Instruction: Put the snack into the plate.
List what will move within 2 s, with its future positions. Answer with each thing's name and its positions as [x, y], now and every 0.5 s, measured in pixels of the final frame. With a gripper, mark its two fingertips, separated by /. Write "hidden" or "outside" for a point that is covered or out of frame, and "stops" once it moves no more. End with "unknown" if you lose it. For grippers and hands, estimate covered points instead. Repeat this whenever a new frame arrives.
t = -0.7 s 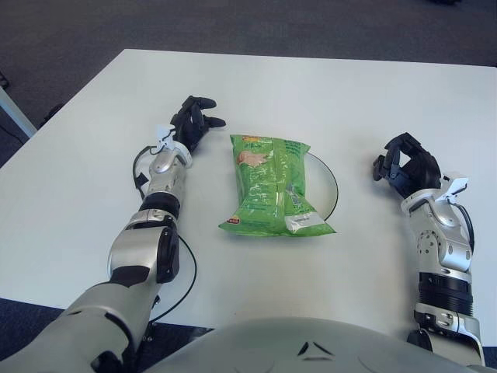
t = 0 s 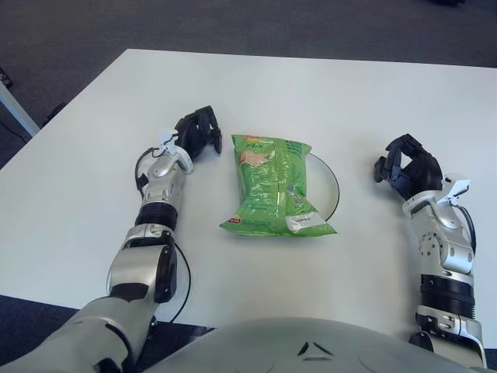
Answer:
right black robot gripper: [377, 168]/[387, 176] [380, 169]/[386, 178] [383, 171]/[386, 180] [387, 170]/[390, 175] [392, 169]/[396, 168]

